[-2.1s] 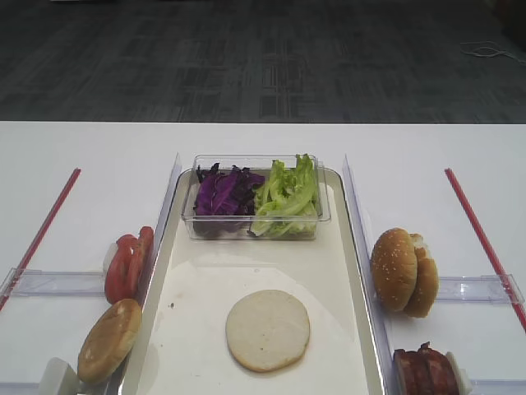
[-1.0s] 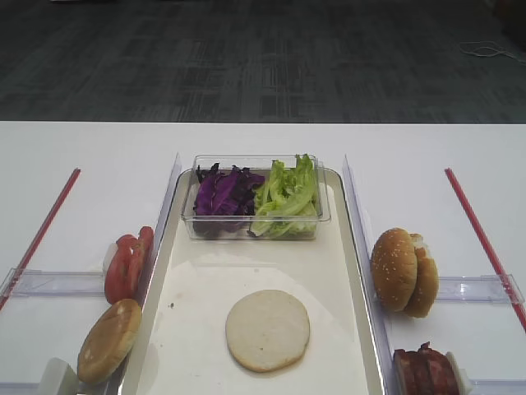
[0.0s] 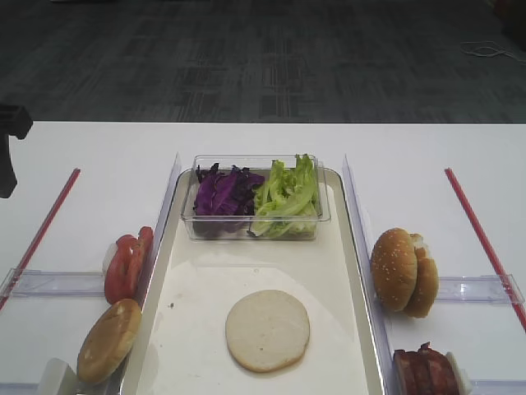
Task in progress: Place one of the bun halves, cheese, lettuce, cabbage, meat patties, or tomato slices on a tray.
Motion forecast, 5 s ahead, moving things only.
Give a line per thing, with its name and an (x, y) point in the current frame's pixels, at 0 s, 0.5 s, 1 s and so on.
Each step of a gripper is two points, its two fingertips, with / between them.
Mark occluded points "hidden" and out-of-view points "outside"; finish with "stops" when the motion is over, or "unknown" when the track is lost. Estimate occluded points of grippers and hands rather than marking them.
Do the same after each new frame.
robot's left gripper: outside/(3, 189) outside/(12, 195) outside/(20, 197) (50, 199)/(94, 201) (108, 220)/(150, 223) (139, 220)/(179, 222) (130, 231)/(169, 234) (137, 241)/(172, 244) (140, 247)/(174, 251) (141, 251)/(169, 254) (144, 251)/(162, 253)

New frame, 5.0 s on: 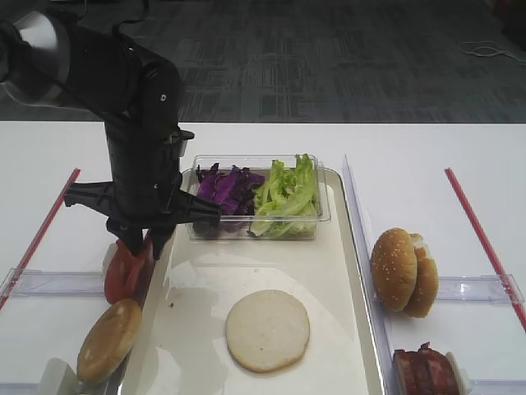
red tomato slice: (139, 263) (136, 262) (136, 262) (135, 260) (133, 252) (128, 243) (117, 232) (108, 244) (110, 278) (131, 284) (184, 293)
robot's left gripper: (143, 250)/(161, 253) (140, 251)/(152, 253) (141, 251)/(149, 252) (141, 251)/(148, 252) (139, 245)/(145, 246) (132, 230)/(138, 231) (120, 218)/(127, 219) (107, 234)/(115, 235) (108, 263)/(116, 264) (137, 262)/(145, 261) (188, 277)/(194, 276)

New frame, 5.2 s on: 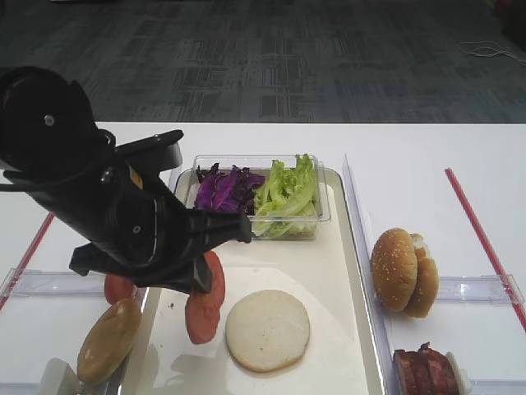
red tomato slice: (205, 297) (245, 289) (259, 311) (268, 324) (272, 326) (275, 326) (276, 322) (272, 321) (265, 325) (264, 324) (260, 326)
robot's left gripper: (204, 287)/(210, 286) (242, 279)/(248, 277) (258, 290)/(262, 287) (263, 320)/(268, 318) (270, 313)/(275, 311) (272, 323)/(276, 321) (275, 315)/(279, 313) (269, 314)/(281, 308) (263, 320)/(293, 303) (262, 318)/(293, 301) (253, 315)/(285, 299)

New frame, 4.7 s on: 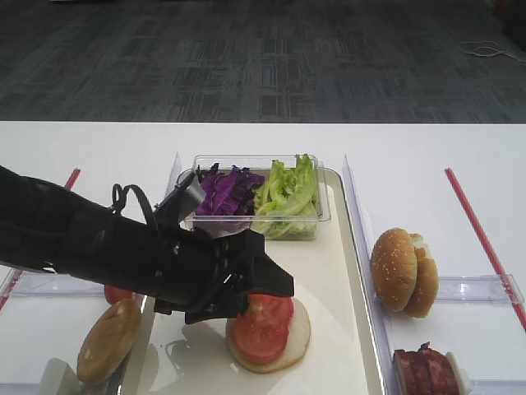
robot's left gripper: (260, 310)/(291, 294) (248, 315)/(280, 300) (241, 301)/(275, 288) (226, 305)/(263, 301) (162, 286)/(201, 294) (116, 270)/(157, 283) (75, 250)/(116, 258) (7, 235)/(49, 237) outside outside outside

